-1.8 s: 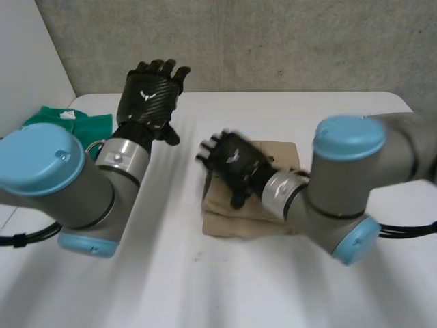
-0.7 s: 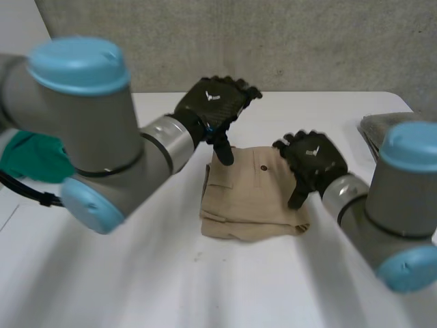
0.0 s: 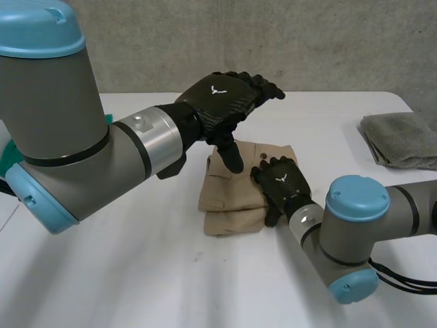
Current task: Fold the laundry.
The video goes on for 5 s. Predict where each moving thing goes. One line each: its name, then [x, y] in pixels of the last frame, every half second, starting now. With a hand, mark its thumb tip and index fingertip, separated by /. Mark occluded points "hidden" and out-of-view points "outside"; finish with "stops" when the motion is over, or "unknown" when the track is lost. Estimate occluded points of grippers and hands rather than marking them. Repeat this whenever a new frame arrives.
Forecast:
tan shorts: [248, 188] [274, 165] [387, 57] [401, 97] [412, 129] stops
green towel: [56, 143] [56, 143] [56, 143] [56, 143] [56, 143] [61, 142] [85, 136] [109, 131] [146, 145] [204, 189] [203, 189]
left robot hand: [238, 171]/[283, 96] [249, 187]/[300, 113] [253, 186]/[307, 108] [253, 191]/[306, 114] [247, 190]/[297, 114] [218, 166]/[258, 93] [201, 150]/[231, 99] [184, 134]/[204, 106] [174, 138]/[190, 113] [174, 172]/[195, 122] [233, 195]/[255, 160]
right robot hand: [270, 224]/[253, 172] [300, 171]/[290, 138] [420, 58]/[413, 41] outside outside outside outside outside [332, 197]/[315, 135] [337, 200]/[320, 139] [333, 217]/[316, 159]

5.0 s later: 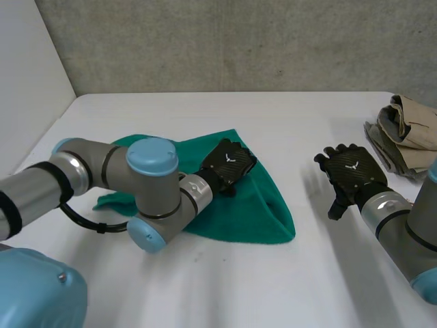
green towel: [203, 189] [203, 189] [205, 187] [205, 185] [206, 183] [213, 191] [221, 201] [209, 158] [215, 98] [229, 140] [230, 175]
left robot hand: [233, 195]/[255, 160] [229, 191]/[255, 153] [230, 179]/[254, 147] [213, 162]/[235, 130] [191, 143]/[213, 110] [172, 149]/[187, 120] [152, 162]/[160, 138] [132, 92]/[135, 71] [124, 93]/[127, 71] [128, 152]/[129, 131] [109, 181]/[116, 157]
right robot hand: [333, 217]/[316, 159] [335, 219]/[316, 161] [336, 216]/[318, 157] [315, 206]/[300, 149] [290, 194]/[276, 140] [300, 190]/[285, 147] [318, 189]/[300, 158] [320, 106]/[307, 83] [311, 91]/[299, 66] [328, 171]/[324, 144] [343, 198]/[335, 175]

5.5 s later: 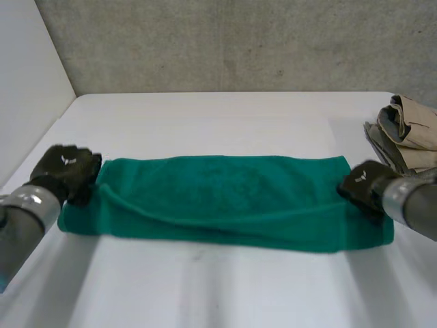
green towel: [227, 202] [231, 190] [230, 189] [255, 195] [244, 198] [225, 200] [223, 204] [206, 205] [207, 204] [207, 204] [213, 193]
left robot hand: [86, 201]/[98, 174] [120, 177]/[125, 135] [125, 185]/[133, 130] [118, 185]/[127, 123] [110, 182]/[118, 119] [145, 193]/[157, 132] [170, 197]/[184, 136] [146, 187]/[159, 123] [170, 196]/[190, 134] [194, 177]/[225, 110] [207, 161]/[244, 87]
right robot hand: [355, 208]/[339, 189] [343, 159]/[330, 137] [351, 191]/[336, 164] [387, 190]/[373, 166] [279, 199]/[253, 170] [234, 223]/[207, 189] [256, 230]/[235, 198] [189, 229]/[161, 192] [231, 212]/[206, 158] [233, 228]/[208, 171] [232, 218]/[213, 179]

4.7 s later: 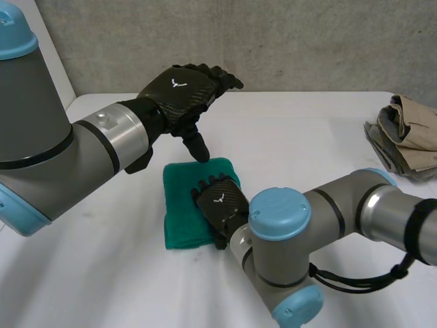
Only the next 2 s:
tan shorts: [412, 132] [412, 132] [412, 132] [412, 136] [413, 142]
green towel: [207, 204] [218, 185] [358, 70] [395, 78] [407, 117]
left robot hand: [204, 160]/[242, 86] [209, 162]/[245, 87] [211, 164]/[247, 88] [213, 169]/[248, 94] [214, 176]/[249, 102]
right robot hand: [221, 247]/[194, 193] [240, 196]/[229, 167] [385, 62]/[376, 42] outside outside

